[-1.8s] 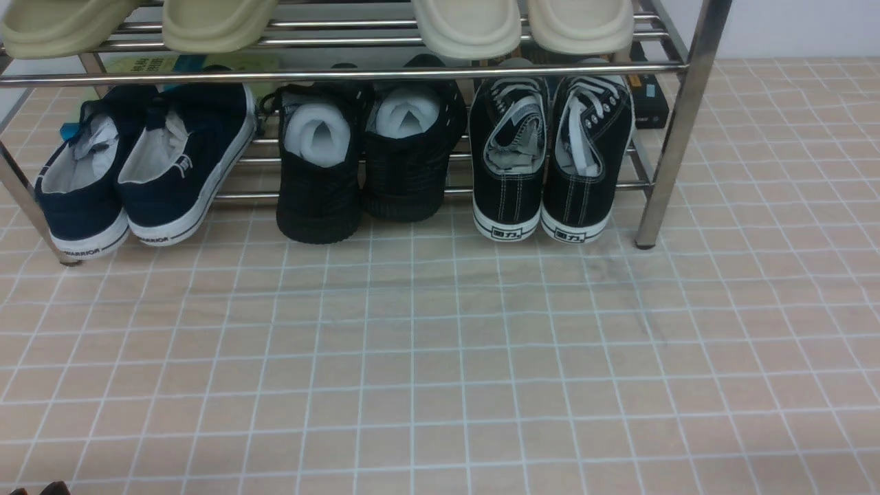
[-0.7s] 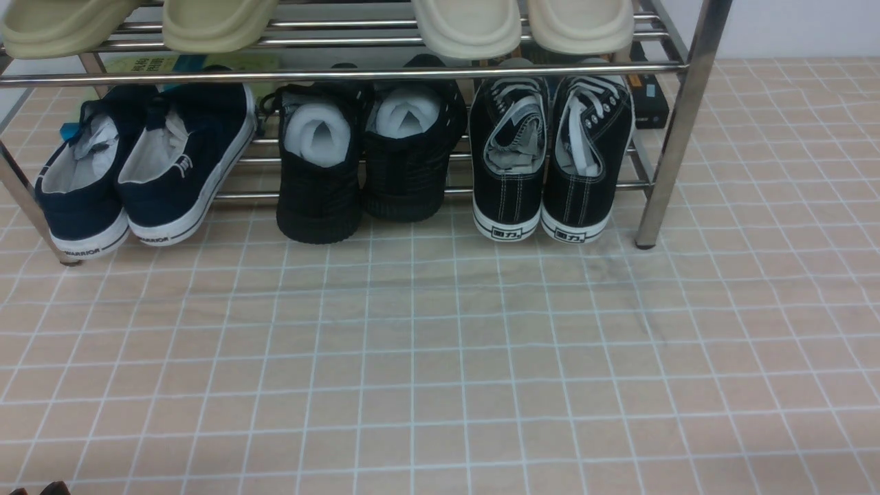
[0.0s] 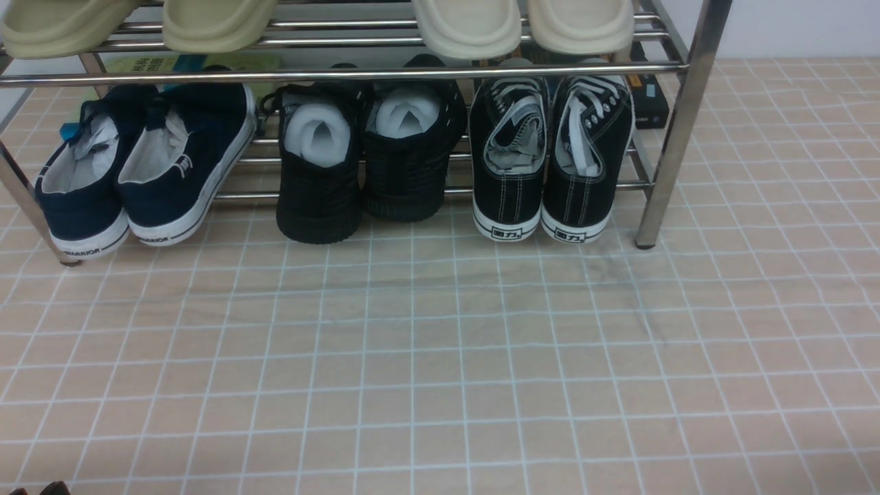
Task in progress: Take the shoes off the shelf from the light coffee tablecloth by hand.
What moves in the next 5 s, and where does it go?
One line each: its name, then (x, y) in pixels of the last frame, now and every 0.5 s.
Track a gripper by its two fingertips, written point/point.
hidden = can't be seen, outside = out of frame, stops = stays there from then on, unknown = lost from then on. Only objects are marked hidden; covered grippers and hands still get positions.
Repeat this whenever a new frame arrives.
black canvas sneaker with white laces: (510, 155) (510, 155) (510, 155) (510, 155) (510, 155) (510, 155) (511, 155) (519, 150) (527, 183) (532, 244) (538, 305)
robot's right gripper: outside outside outside (697, 321)/(697, 321) (571, 217)/(573, 216) (475, 155)/(510, 145) (473, 178)/(496, 169) (501, 149)/(502, 148) (522, 153)/(524, 153) (499, 204)/(502, 202) (522, 310)/(525, 308)

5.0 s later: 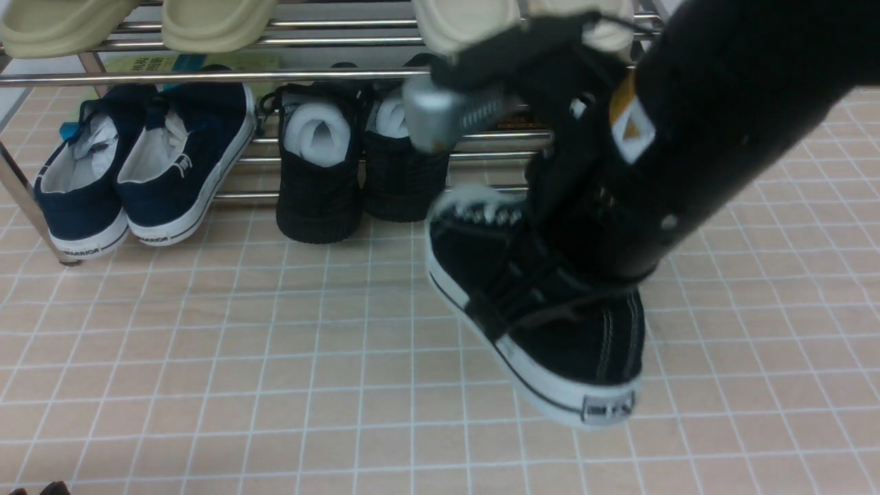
black canvas sneaker with white laces: (538, 305) (513, 315) (488, 325) (471, 343) (467, 360) stops
black canvas sneaker with white laces: hidden hidden hidden (590, 155) (590, 155) (590, 155) (590, 155) (596, 162) (616, 191) (639, 289) (601, 317)
robot's right gripper: (522, 310)/(525, 308) (495, 348)/(498, 346) (447, 348)/(451, 347) (438, 348)/(451, 344) (448, 344)/(474, 332) (573, 196)/(573, 196) (566, 159)/(596, 154) (542, 185)/(566, 179) (593, 197)/(595, 196) (618, 311)/(620, 310) (576, 338)/(579, 337)

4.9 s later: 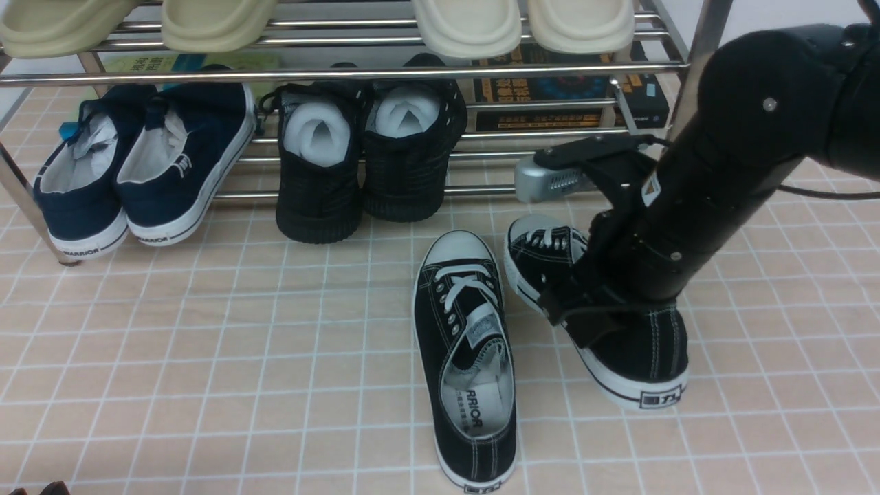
black canvas sneaker with white laces: (602, 313) (591, 337) (576, 356) (565, 364) stops
robot's right gripper: (578, 339)/(580, 337) (563, 368)/(566, 368) (535, 383)/(552, 380) (565, 337)/(581, 329) (735, 208)/(735, 208) (854, 355)/(854, 355) (826, 324)/(826, 324) (826, 322)/(827, 322) (867, 339)/(869, 337) outside outside

